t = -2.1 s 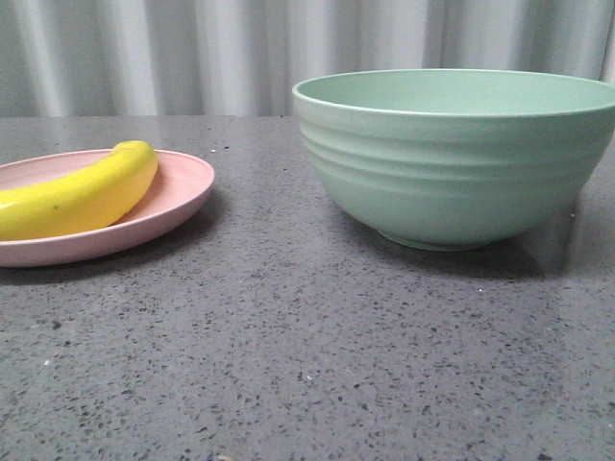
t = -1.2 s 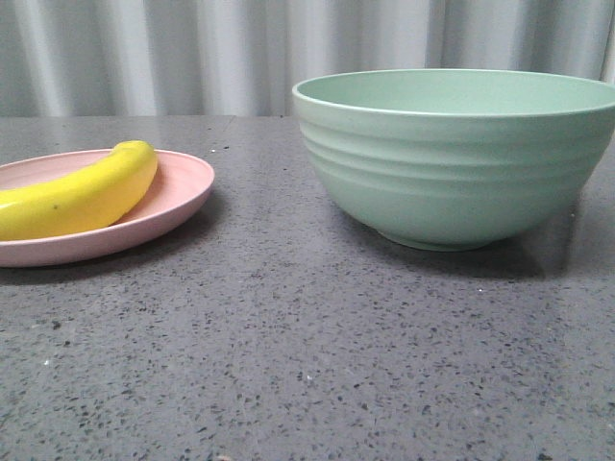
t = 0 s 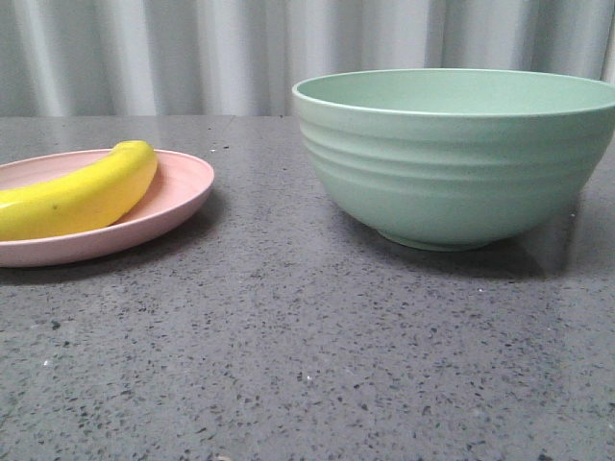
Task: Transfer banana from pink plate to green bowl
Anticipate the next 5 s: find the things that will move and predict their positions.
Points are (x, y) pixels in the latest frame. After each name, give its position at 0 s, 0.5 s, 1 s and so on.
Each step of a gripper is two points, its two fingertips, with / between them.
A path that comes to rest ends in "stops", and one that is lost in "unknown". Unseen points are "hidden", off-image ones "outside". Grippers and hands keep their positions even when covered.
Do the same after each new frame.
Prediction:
yellow banana: (65, 197) (65, 197) (65, 197) (65, 197) (65, 197) (65, 197) (65, 197) (65, 197) (65, 197) (61, 190) (80, 110)
left black gripper: outside outside outside outside outside outside outside outside (93, 205)/(35, 188) (100, 217)/(59, 192) (142, 130)/(103, 108)

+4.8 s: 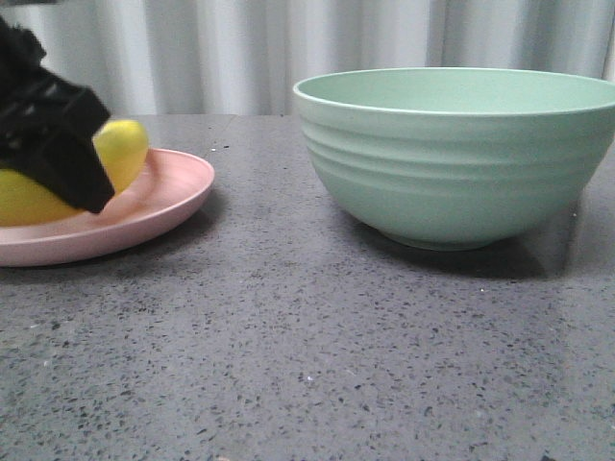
yellow banana: (56, 181) (117, 4) (182, 21) (218, 34) (246, 41) (400, 60) (470, 114) (452, 126) (448, 130) stops
left black gripper: (103, 205)/(63, 181) (201, 17)/(163, 0) (266, 42)/(226, 23) (303, 62)/(263, 40) (305, 61)/(264, 39) outside outside outside outside outside outside
right black gripper: outside outside outside (363, 34)/(529, 11) (354, 26)/(523, 11) outside (439, 37)/(505, 31) outside outside outside outside

